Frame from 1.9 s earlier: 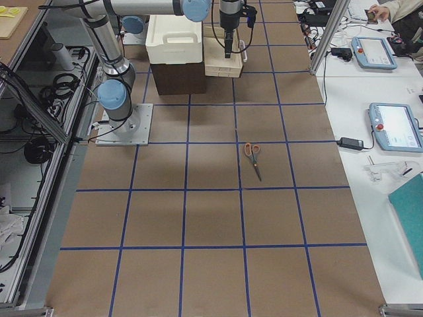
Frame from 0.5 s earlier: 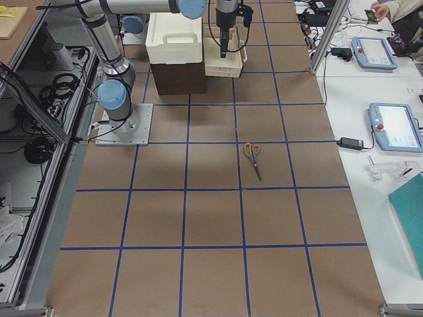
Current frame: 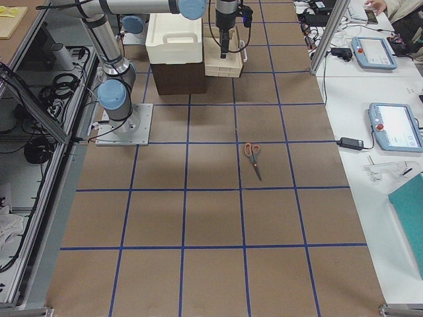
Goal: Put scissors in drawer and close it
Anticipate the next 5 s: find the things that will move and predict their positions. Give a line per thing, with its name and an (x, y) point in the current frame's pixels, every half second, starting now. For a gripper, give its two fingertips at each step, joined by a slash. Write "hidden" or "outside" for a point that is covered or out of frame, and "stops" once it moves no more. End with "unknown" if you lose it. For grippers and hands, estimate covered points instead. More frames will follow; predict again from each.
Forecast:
robot's right gripper: (222, 44)/(223, 58) (224, 45)/(226, 59) (230, 61)/(237, 75) (235, 89)/(250, 101) (237, 118)/(255, 130) (246, 137)/(266, 143) (247, 146)/(267, 148) (247, 153)/(266, 152) (245, 155)/(262, 153) (244, 158)/(261, 155) (245, 160)/(261, 157)

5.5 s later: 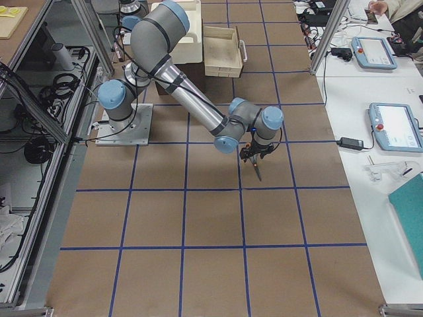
orange-handled scissors: (254, 158) (253, 159) (254, 159) (260, 150) (260, 124) (259, 92) (252, 69) (239, 54) (230, 46) (224, 43) (222, 44)
robot's right gripper: (244, 160)/(260, 157) (246, 162)/(257, 159) (249, 162)/(255, 161) (255, 155)/(262, 153) (262, 128)/(269, 126) (258, 93)/(265, 91) (249, 69)/(256, 68) (236, 53)/(242, 53) (226, 47)/(232, 47) (221, 46)/(226, 46) (218, 47)/(224, 47)

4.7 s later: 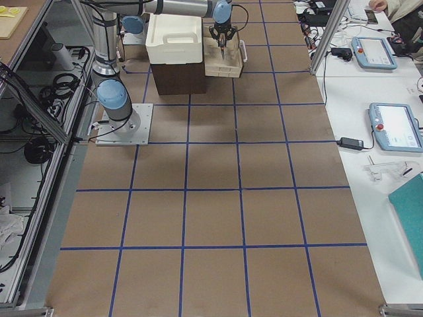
orange-handled scissors: (222, 42) (222, 45) (222, 49) stops
robot's left gripper: outside outside outside outside outside outside (238, 2)/(241, 10) (251, 18)/(254, 27) (258, 28)/(261, 38) (259, 36)/(262, 46) (254, 48)/(257, 58)
robot's right gripper: (219, 46)/(225, 46) (218, 47)/(224, 47) (220, 38)/(236, 39) (235, 43)/(249, 49) (239, 51)/(247, 62) (238, 47)/(241, 59) stops

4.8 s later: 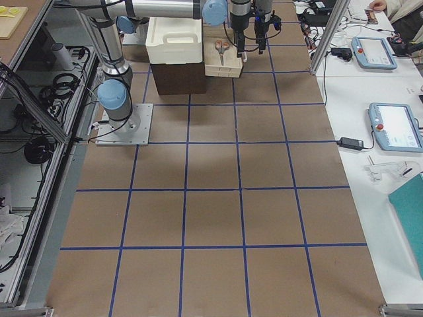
orange-handled scissors: (221, 50) (217, 50) (212, 49) (207, 48) hidden hidden hidden hidden hidden hidden hidden
wooden drawer with white handle: (223, 52) (217, 51) (212, 51) (206, 50) (196, 50) (187, 50) stops
robot's left gripper: (256, 44)/(259, 54) (249, 50)/(252, 60) (238, 46)/(241, 56) (229, 42)/(232, 52) (217, 43)/(220, 53) (209, 41)/(211, 52) (223, 40)/(225, 50) (239, 16)/(239, 26) outside outside outside

